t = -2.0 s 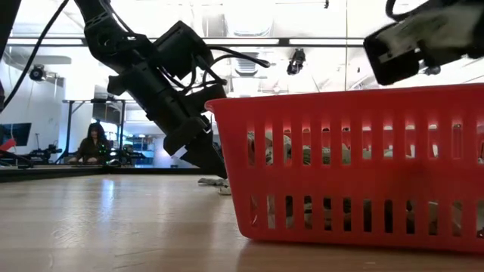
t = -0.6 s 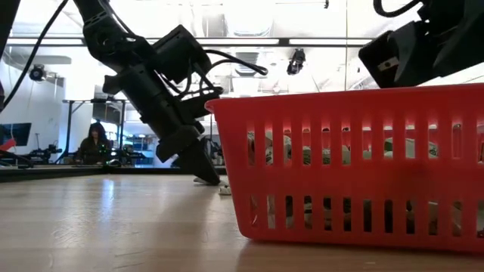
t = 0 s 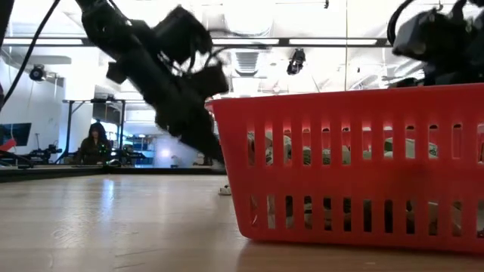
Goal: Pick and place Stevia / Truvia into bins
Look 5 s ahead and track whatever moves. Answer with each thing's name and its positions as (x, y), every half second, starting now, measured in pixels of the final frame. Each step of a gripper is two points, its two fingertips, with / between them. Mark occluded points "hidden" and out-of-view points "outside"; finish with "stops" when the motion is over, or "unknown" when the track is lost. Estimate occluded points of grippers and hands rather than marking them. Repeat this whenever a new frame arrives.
sweetener packet with dark lettering: (226, 165) (262, 110) (297, 54) (318, 79) (320, 105) (321, 131) stops
left gripper: (225, 165)/(229, 162) (258, 105)/(262, 100) (291, 45)/(294, 38) (303, 54)/(306, 46) (280, 64)/(284, 58) (257, 74)/(262, 70) (245, 86)/(249, 81) (239, 91)/(244, 85) stops
right gripper: (401, 125)/(423, 125) (402, 129)/(425, 129) (404, 134)/(427, 134) (400, 141)/(422, 141) (391, 152)/(412, 152) (382, 162)/(401, 162) (374, 173)/(391, 173) (368, 173)/(383, 173) (362, 167)/(377, 167) (356, 173)/(370, 173) (350, 179)/(364, 179)

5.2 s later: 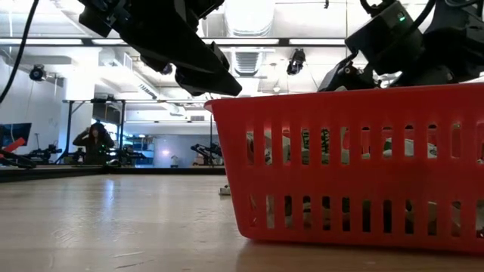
white sweetener packet: (408, 150) (408, 150) (408, 150) (418, 148) (418, 148) (418, 150) stops
white sweetener packet: hidden hidden hidden hidden hidden (411, 77) (443, 136) stops
left gripper: (237, 95)/(241, 88) (236, 108)/(239, 104) (236, 108)/(239, 104) (234, 107)/(237, 103) (233, 109)/(236, 104) (238, 107)/(241, 102) (230, 129)/(234, 123) (225, 170)/(233, 162) (231, 193)/(242, 184) (225, 196)/(238, 188) (213, 193)/(219, 189)
right gripper: (348, 181)/(361, 181) (349, 181)/(360, 181) (371, 180)/(378, 180) (378, 178)/(384, 178) (371, 110)/(377, 107) (404, 51)/(421, 42) (390, 67)/(430, 52) (361, 69)/(409, 53) (374, 98)/(420, 94) (386, 117)/(427, 113) (374, 102)/(416, 98)

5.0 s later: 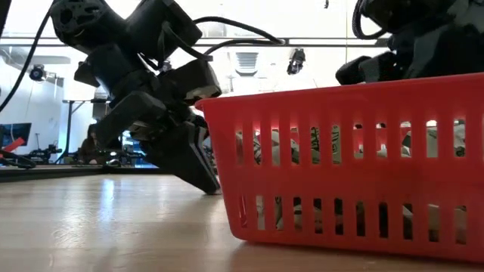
red slotted plastic basket: (355, 165) (352, 167) (352, 167) (352, 167) (352, 167) (352, 167) (352, 167) (352, 167) (337, 166) (274, 165) (261, 162)
white sweetener packet: (418, 153) (424, 153) (425, 153) (425, 153) (425, 153) (425, 153) (425, 153) (425, 153) (416, 152) (371, 150) (358, 150)
sweetener packet with dark lettering: (325, 138) (320, 138) (319, 138) (319, 138) (319, 138) (319, 138) (319, 138) (319, 138) (301, 136) (223, 130) (210, 125)
white sweetener packet: (445, 138) (453, 136) (455, 135) (455, 135) (455, 135) (455, 135) (455, 135) (455, 135) (444, 134) (386, 132) (369, 136)
white sweetener packet: (231, 190) hidden hidden (261, 22) (300, 64) (289, 102) (278, 139) (278, 139) (253, 138) (144, 131) (136, 127)
left gripper: (213, 193)/(219, 189) (211, 164)/(216, 159) (217, 93)/(222, 90) (247, 20)/(251, 16) (272, 54)/(275, 46) (255, 70)/(260, 63) (239, 85)/(244, 80) (222, 106)/(229, 101) (200, 108)/(214, 104) (174, 98)/(189, 94) (170, 83)/(185, 80)
right gripper: (374, 102)/(416, 98) (381, 108)/(419, 105) (385, 119)/(418, 116) (389, 136)/(416, 134) (389, 136)/(416, 134) (388, 135)/(415, 134) (387, 134)/(414, 133) (367, 144)/(389, 142) (357, 150)/(379, 148) (325, 162)/(344, 161) (306, 166)/(325, 165)

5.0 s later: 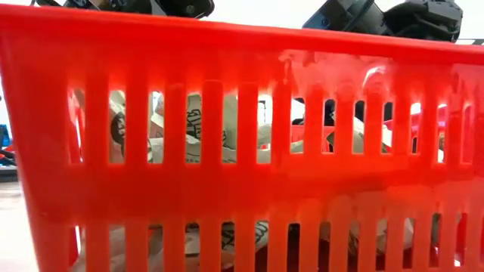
white sweetener packet: hidden hidden hidden hidden hidden hidden hidden (354, 68) (342, 135) stops
left gripper: (170, 83)/(185, 80) (170, 83)/(185, 80) (171, 83)/(187, 80) (172, 83)/(187, 80) (172, 83)/(187, 80) (166, 86)/(180, 83) (161, 88)/(175, 85) (150, 92)/(165, 89) (154, 111)/(167, 107) (176, 150)/(190, 146) (186, 179)/(199, 175)
right gripper: (306, 166)/(325, 165) (310, 166)/(329, 165) (329, 166)/(346, 165) (339, 177)/(354, 176) (334, 181)/(345, 180) (345, 175)/(351, 174) (356, 101)/(363, 98) (374, 42)/(393, 37) (367, 83)/(401, 80) (368, 125)/(394, 123) (374, 144)/(397, 141)

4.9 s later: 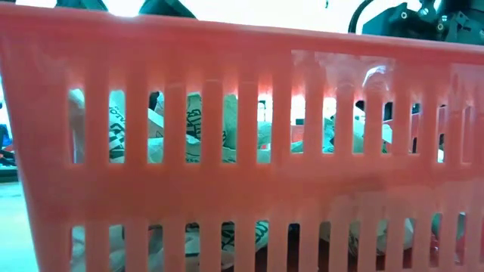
left gripper: (185, 178)/(198, 173) (189, 185)/(200, 181) (187, 185)/(196, 181) (186, 185)/(193, 181) (188, 185)/(193, 181) (191, 178)/(196, 174) (207, 143)/(214, 138) (223, 108)/(232, 103) (232, 85)/(243, 79) (213, 111)/(224, 106) (193, 137)/(206, 132)
right gripper: (374, 144)/(397, 141) (374, 144)/(397, 141) (373, 143)/(396, 140) (373, 142)/(395, 140) (372, 142)/(395, 140) (372, 142)/(395, 140) (372, 142)/(395, 140) (372, 142)/(395, 140) (371, 144)/(393, 141) (366, 151)/(387, 149) (361, 159)/(381, 157)

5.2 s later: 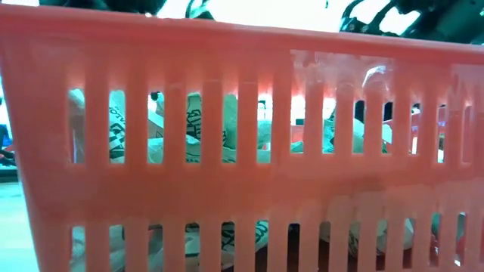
white sweetener packet: hidden hidden hidden hidden (210, 11) (239, 78) (259, 124) stops
left gripper: (185, 147)/(198, 143) (182, 172)/(192, 168) (181, 181)/(187, 178) (201, 136)/(206, 133) (209, 53)/(214, 49) (209, 50)/(220, 45) (208, 94)/(221, 89) (201, 132)/(214, 127) (194, 170)/(207, 165) (193, 178)/(206, 173) (193, 178)/(206, 173)
right gripper: (359, 162)/(378, 160) (361, 173)/(377, 171) (361, 179)/(375, 177) (362, 180)/(374, 178) (363, 180)/(374, 178) (352, 174)/(364, 172) (335, 172)/(348, 170) (320, 176)/(334, 173) (305, 179)/(319, 177) (301, 181)/(313, 179) (329, 172)/(339, 170)

